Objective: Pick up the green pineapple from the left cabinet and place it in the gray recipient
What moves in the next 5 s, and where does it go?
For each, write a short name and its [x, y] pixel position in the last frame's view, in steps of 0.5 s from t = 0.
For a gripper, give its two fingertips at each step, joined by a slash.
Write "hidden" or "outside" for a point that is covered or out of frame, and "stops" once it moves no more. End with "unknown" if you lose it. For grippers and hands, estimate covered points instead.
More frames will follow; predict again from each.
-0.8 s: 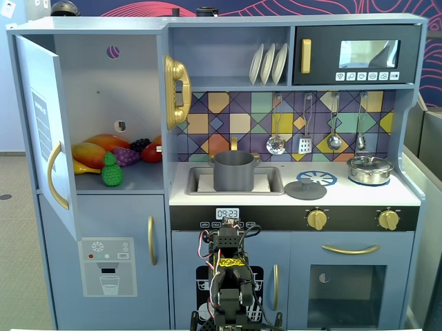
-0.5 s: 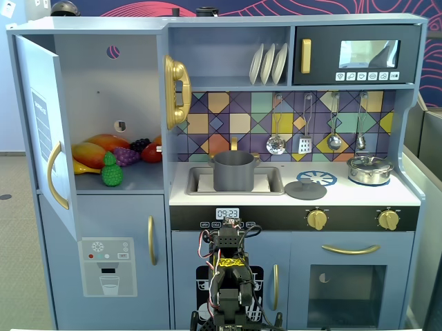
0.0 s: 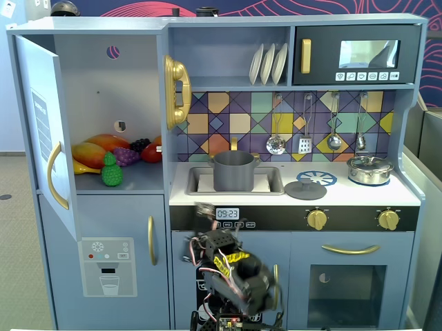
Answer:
green toy pineapple: [112, 170] [112, 170] [112, 170] [112, 170] [112, 169] [116, 156] [170, 139] [218, 124] hidden hidden hidden
black robot gripper: [187, 239]/[194, 235] [145, 209]/[164, 203] [104, 180]/[133, 170] [100, 177]/[128, 168] [99, 173]/[123, 169] [102, 159]/[126, 155] [157, 140]/[180, 136] [207, 124]/[228, 123] [218, 127]/[239, 127] [221, 134]/[243, 134] [224, 168]/[242, 168]

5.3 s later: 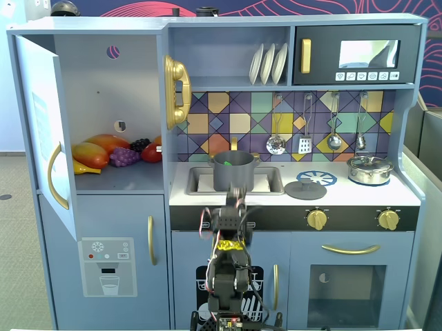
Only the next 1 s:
black robot gripper: [226, 213]/[239, 213] [227, 232]/[232, 232] [226, 232]/[231, 232]

